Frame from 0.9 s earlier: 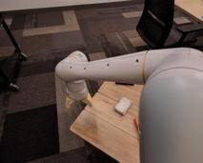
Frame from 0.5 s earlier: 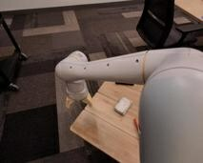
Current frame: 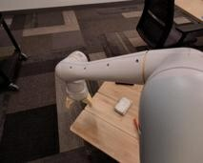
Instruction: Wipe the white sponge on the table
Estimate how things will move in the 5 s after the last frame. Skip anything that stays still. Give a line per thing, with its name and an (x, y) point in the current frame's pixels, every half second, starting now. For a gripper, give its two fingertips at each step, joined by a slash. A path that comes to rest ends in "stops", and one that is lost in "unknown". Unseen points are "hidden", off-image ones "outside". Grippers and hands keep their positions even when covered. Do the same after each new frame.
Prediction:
robot's right gripper: (71, 108)/(91, 105) (71, 108)/(91, 105) (71, 108)/(91, 105) (71, 108)/(91, 106) (71, 108)/(91, 106) (72, 108)/(92, 106) (91, 101)/(109, 101) (107, 93)/(125, 95) (107, 93)/(126, 95) (113, 96)/(130, 99) (113, 99)/(130, 104)

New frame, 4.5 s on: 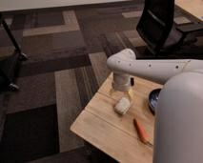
white sponge: (123, 106) (122, 106) (122, 106) (122, 106) (111, 105) (115, 99) (129, 98) (130, 102) (126, 108) (121, 106) (116, 98)
robot's right gripper: (113, 96)/(130, 99) (113, 99)/(130, 104) (114, 103)/(128, 108) (120, 106)/(122, 106) (108, 105)/(110, 105) (113, 97)/(115, 97) (129, 97)/(131, 97) (135, 111)/(137, 112) (121, 112)/(124, 112) (109, 104)/(111, 104) (113, 98)/(115, 98)

